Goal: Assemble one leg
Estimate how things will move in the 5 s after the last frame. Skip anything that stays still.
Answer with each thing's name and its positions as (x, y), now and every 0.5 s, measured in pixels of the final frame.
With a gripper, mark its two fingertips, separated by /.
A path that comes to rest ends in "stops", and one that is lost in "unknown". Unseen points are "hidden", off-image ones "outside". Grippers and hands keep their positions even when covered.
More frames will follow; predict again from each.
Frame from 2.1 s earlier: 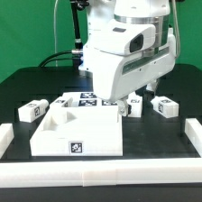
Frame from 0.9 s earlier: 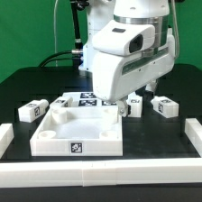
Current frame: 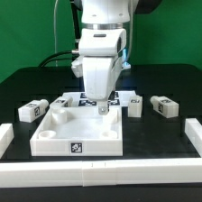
white square tabletop: (79, 132) (79, 132) (79, 131) (81, 131) (84, 132) (101, 137) (136, 145) (148, 146) (152, 146) stops
gripper: (104, 112)/(109, 100) (96, 115)/(96, 104) (91, 120)/(92, 110) (92, 115)/(92, 114) (92, 115)/(92, 114) (109, 120)/(109, 119) (140, 127)/(140, 126) (149, 127)/(149, 126) (150, 128)/(149, 125) (152, 133)/(147, 120) (151, 133)/(146, 120)

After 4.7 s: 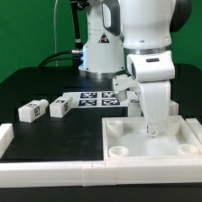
white table leg with tags: (165, 107) (165, 107) (165, 107) (165, 107) (165, 107) (165, 107) (165, 107) (166, 107) (167, 107) (168, 107) (168, 97)
gripper: (152, 133)/(146, 120) (151, 130)/(146, 117) (153, 111)/(150, 100) (145, 111)/(158, 101) (149, 107)/(175, 100) (156, 106)/(183, 100) (160, 102)/(186, 95) (155, 105)/(180, 98) (156, 109)/(179, 103) (162, 107)/(173, 104) (162, 102)/(173, 99)

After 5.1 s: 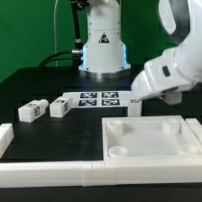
white table leg with tags: (168, 94) (172, 84) (166, 74) (161, 71) (167, 76) (178, 83) (189, 90) (187, 93) (189, 102) (194, 116) (196, 127)
gripper: (162, 96)/(173, 93) (163, 80)/(175, 77) (160, 79)/(172, 77) (152, 73)/(164, 71) (156, 81)/(169, 79) (157, 84)/(170, 82) (179, 92)/(193, 89) (177, 95)/(191, 92) (189, 104)/outside (188, 118)/outside (188, 129)/outside

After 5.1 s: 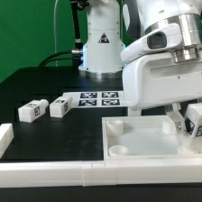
white table leg with tags: (195, 129) (193, 131) (190, 130) (190, 130) (190, 130) (190, 130) (191, 130) stops
gripper: (187, 131)/(200, 127) (183, 133)/(197, 131) (174, 135)/outside (174, 136)/outside (173, 125)/outside (181, 126)/outside (174, 118)/outside (183, 120)/outside (184, 120)/(200, 114) (183, 118)/outside (190, 117)/outside

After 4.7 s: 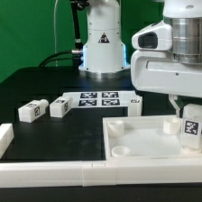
white square tabletop: (153, 146) (154, 145) (154, 144) (154, 144) (154, 143) stops
gripper: (186, 118)/outside (183, 116)/outside (175, 122)/outside (181, 127)/outside (187, 124)/(200, 119) (184, 123)/(200, 120) (182, 121)/(200, 124) (187, 120)/(200, 125) (172, 121)/outside (177, 125)/outside (185, 125)/outside

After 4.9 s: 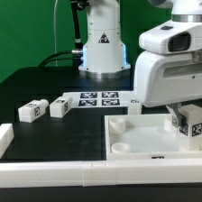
gripper: (181, 126)/outside (186, 124)/(200, 121) (183, 123)/outside (185, 121)/(200, 126) (182, 119)/outside (172, 121)/outside (171, 123)/outside (179, 123)/(200, 121) (181, 122)/(200, 122) (185, 119)/(200, 124) (188, 119)/(196, 125)

